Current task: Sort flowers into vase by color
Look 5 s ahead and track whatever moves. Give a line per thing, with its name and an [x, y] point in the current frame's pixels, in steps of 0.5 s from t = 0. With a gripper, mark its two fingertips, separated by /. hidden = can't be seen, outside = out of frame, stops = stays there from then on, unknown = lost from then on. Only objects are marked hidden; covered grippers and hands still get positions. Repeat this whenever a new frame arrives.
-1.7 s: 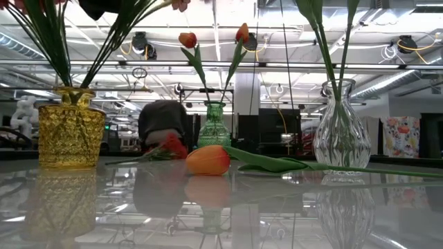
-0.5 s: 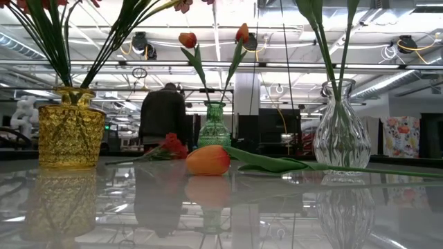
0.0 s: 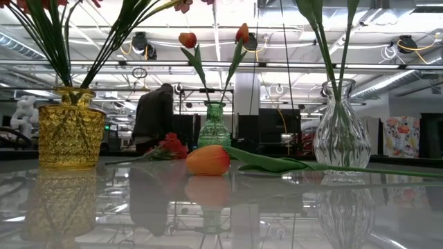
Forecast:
red flower bunch: [118, 42] [120, 43] [120, 43] [120, 43] [120, 43] [120, 43] [97, 39] [94, 39] [101, 40] stops

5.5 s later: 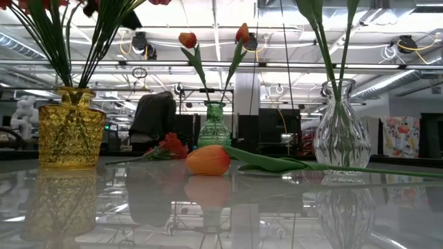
red flower bunch: [159, 149] [159, 149] [159, 149] [159, 149] [159, 149] [160, 149] [162, 147] [148, 113] [130, 57] hidden hidden
robot's left gripper: [136, 29]/[140, 27] [143, 77]/[148, 74] [146, 107]/[159, 101] [148, 135]/[163, 130] [144, 148]/[161, 146] [146, 159]/[162, 159] [149, 155]/[150, 155] [132, 123]/[133, 123] [126, 68]/[127, 68] outside outside

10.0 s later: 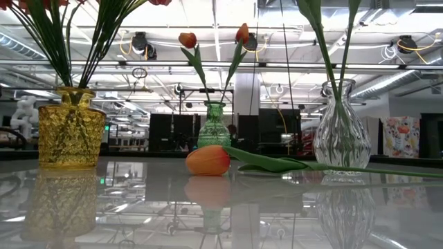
red flower bunch: hidden hidden [99, 7] [98, 16] [97, 22] [97, 24] [95, 26] [94, 26] [94, 27] [97, 28] [98, 29]
robot's left gripper: outside outside outside outside [138, 1]/outside [140, 8]/[140, 5] [137, 10]/[136, 8] outside outside outside outside

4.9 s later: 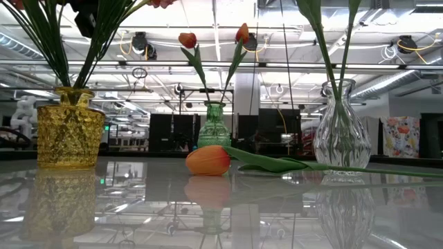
red flower bunch: [98, 29] [95, 29] [94, 30] [93, 30] [93, 30] [94, 31] [94, 31] [97, 34] [98, 37] [104, 39] [108, 40]
robot's left gripper: [132, 0]/outside outside outside outside outside outside outside outside outside outside outside

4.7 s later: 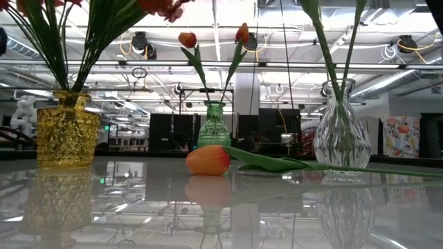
red flower bunch: [108, 40] [108, 40] [108, 40] [108, 40] [108, 40] [108, 41] [109, 43] [104, 42] [98, 42] [98, 43] [103, 46]
red flower bunch: [48, 46] [48, 46] [48, 46] [48, 46] [48, 46] [50, 46] [53, 47] [54, 48] [56, 48] stops
dark round flower with leafy stem: [326, 55] [317, 61] [313, 64] stops

